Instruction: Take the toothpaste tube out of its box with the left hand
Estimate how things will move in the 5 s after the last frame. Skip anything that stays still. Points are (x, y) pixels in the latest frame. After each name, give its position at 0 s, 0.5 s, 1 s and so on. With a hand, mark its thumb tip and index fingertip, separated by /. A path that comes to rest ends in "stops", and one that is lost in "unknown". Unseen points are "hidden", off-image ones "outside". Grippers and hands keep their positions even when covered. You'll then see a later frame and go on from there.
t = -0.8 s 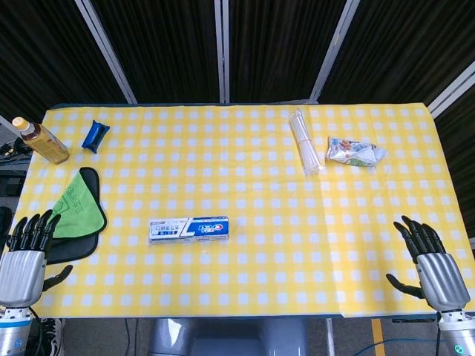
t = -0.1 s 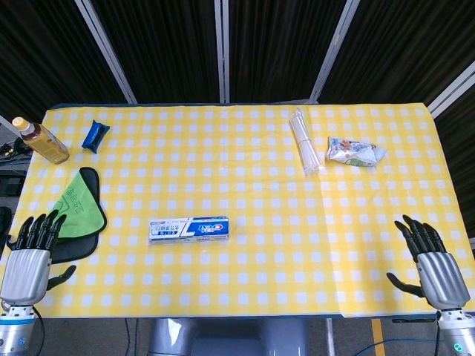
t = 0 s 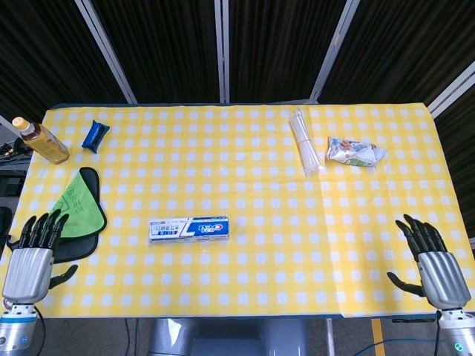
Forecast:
blue and white toothpaste box: (189, 229) (189, 229) (189, 229) (189, 229) (189, 229) (190, 227) (194, 212) (207, 185) (217, 171) (223, 170) (218, 178)
left robot hand: (76, 266)/(68, 215) (108, 248)/(112, 198) (147, 245)/(156, 202) (181, 243)/(194, 206) (195, 246)/(207, 211) (200, 241)/(210, 212) (204, 225)/(213, 198) (215, 199)/(223, 171) (221, 186)/(229, 159) (220, 189)/(231, 158) (219, 193)/(228, 165)
right robot hand: (388, 273)/(396, 221) (387, 274)/(396, 221) (392, 272)/(402, 219) (395, 271)/(407, 218) (397, 270)/(410, 216) stops

